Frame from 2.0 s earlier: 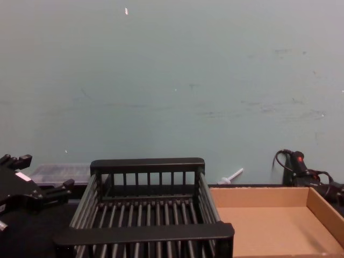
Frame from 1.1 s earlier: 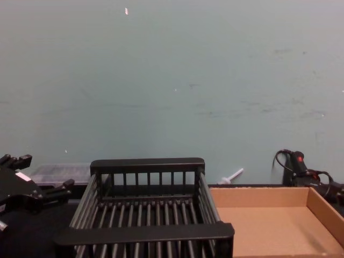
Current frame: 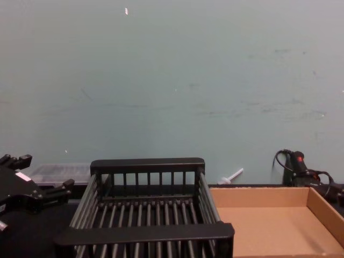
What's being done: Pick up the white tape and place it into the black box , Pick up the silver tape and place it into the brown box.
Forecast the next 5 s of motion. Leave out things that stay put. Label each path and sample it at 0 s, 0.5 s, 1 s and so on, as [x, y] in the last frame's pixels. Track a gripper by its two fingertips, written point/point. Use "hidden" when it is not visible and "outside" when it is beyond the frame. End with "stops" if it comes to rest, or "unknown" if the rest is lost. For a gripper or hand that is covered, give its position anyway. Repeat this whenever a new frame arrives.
right gripper: [331, 189]/[343, 164] [331, 209]/[343, 183] [332, 254]/[343, 228] outside outside outside outside outside outside outside outside

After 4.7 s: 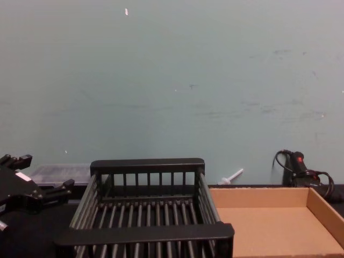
white tape roll: hidden hidden [334, 253] [315, 199] [269, 170] [208, 162] [195, 181] [182, 200] [173, 212] [172, 214] [170, 216]
right gripper: outside outside outside [329, 183]/[335, 177] [281, 155]/[287, 149] [219, 146]/[225, 140] [202, 152]/[210, 144] [185, 157]/[195, 148] [174, 162]/[189, 149] [172, 167]/[196, 144] [180, 172]/[210, 142]

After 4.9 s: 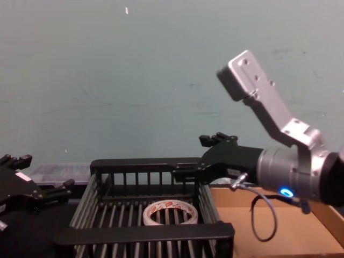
right gripper: [171, 170]/[201, 140] [214, 182]/[247, 152] [250, 198]/[285, 170] [256, 225]/[290, 209] [262, 253]/[295, 248] outside outside outside outside outside outside

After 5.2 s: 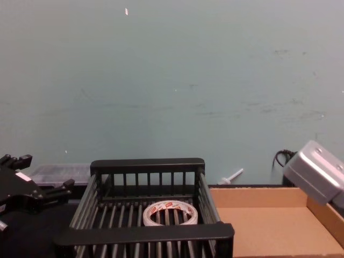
silver tape roll: hidden hidden hidden hidden hidden [293, 228] [281, 213] [266, 194] [255, 203] [255, 222] [256, 223]
right gripper: outside outside outside outside outside [292, 214]/[302, 207] [282, 202]/[290, 195] [268, 185]/[276, 180] [257, 194]/[265, 190] [255, 194]/[267, 189] [248, 196]/[273, 186]

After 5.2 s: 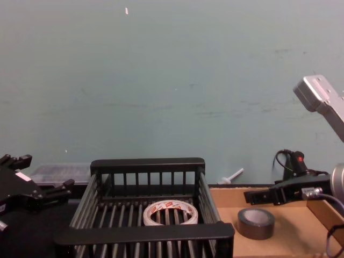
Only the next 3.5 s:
right gripper: [246, 197]/[276, 185] [254, 186]/[283, 176] [270, 173]/[305, 159] [287, 174]/[325, 152] [291, 182]/[329, 156] stops

